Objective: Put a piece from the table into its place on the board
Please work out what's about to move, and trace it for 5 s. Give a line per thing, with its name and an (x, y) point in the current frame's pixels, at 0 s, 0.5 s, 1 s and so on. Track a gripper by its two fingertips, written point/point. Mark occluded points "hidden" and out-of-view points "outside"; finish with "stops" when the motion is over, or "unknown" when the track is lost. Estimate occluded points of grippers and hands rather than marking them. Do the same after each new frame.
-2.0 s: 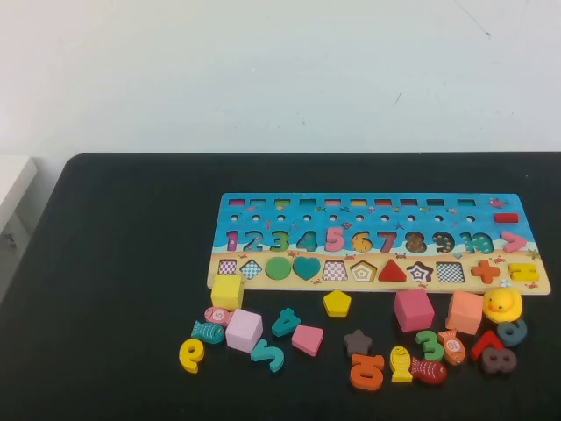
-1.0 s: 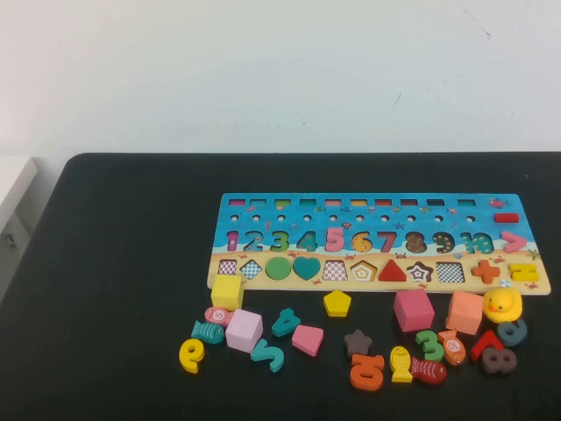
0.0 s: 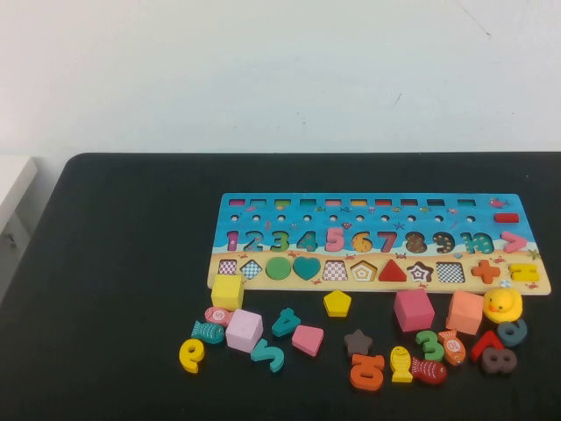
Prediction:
robot's left gripper: outside outside outside outside outside (57, 223)/(57, 223) (264, 220)/(264, 220) (308, 237)/(331, 241) (322, 246)/(354, 247) (316, 241)/(348, 242) (315, 247)/(347, 248)

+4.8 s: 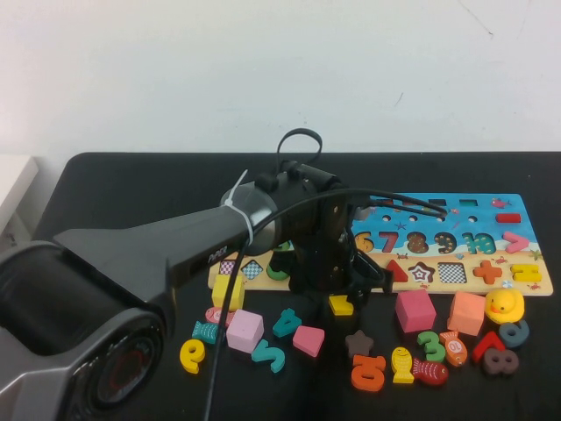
yellow pentagon piece: (340, 303) (340, 303) (349, 285) (369, 254) (366, 267) stops
robot's left gripper: (315, 243)/(348, 243) (314, 248)/(347, 249) (322, 246)/(345, 247) (347, 192)/(370, 193) (344, 214)/(366, 217) (344, 216)/(366, 219) (344, 216)/(366, 219) (341, 217)/(366, 218) (336, 213)/(370, 215) (321, 118)/(339, 125) outside

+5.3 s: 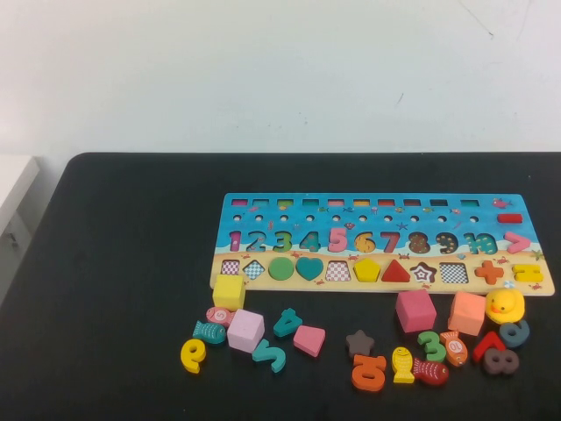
robot's left gripper: outside outside (29, 163)/(29, 163) (57, 273)/(57, 273) outside outside outside outside outside stops

